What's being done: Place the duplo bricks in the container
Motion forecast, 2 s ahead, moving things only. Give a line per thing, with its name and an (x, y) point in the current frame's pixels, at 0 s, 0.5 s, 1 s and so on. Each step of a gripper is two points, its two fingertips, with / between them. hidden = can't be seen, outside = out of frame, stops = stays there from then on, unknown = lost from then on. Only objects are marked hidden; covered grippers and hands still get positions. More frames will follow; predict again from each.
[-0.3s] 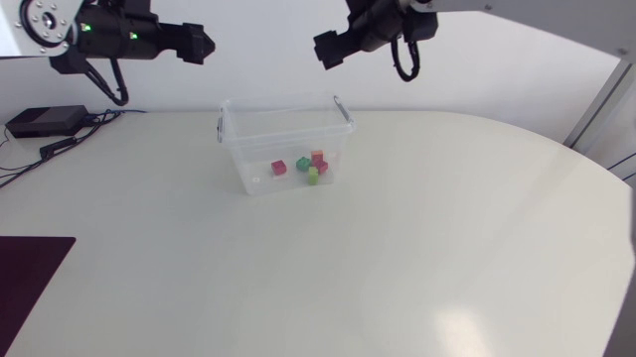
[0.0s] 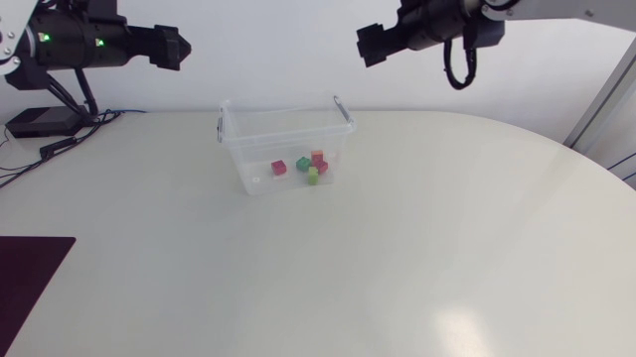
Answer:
robot's left gripper: (149, 48)/(195, 56) (109, 57)/(166, 72) (55, 99)/(120, 112) (36, 144)/(106, 157) (44, 179)/(112, 191)
robot's right gripper: (359, 59)/(402, 44) (418, 61)/(470, 47) (476, 97)/(534, 85) (515, 146)/(578, 140) (520, 187)/(583, 184)

